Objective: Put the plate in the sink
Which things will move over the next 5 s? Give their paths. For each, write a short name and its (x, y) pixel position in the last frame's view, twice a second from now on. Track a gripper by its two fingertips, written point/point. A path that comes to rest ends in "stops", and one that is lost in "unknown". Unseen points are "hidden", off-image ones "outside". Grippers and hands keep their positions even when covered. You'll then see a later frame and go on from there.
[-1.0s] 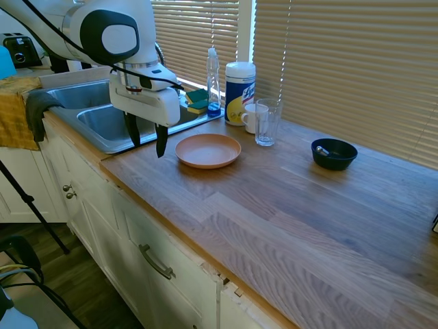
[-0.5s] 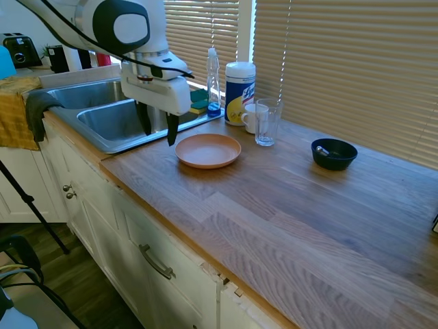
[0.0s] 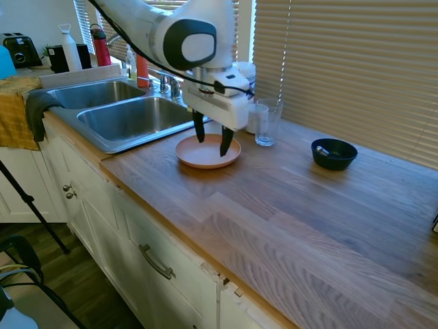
orange plate: (208, 151) (208, 151) (208, 151) (207, 150) (203, 148) (201, 146) (194, 139) (172, 121) (151, 103) (140, 109) (134, 123)
gripper: (219, 151)/(199, 139) (237, 163)/(217, 146) (237, 164)/(217, 147) (236, 164)/(217, 147) (232, 160)/(222, 151) (228, 158)/(224, 154) (222, 151)/(222, 150) (201, 116)/(201, 116) (175, 102)/(175, 102) (164, 106)/(164, 106) (154, 121)/(154, 121)

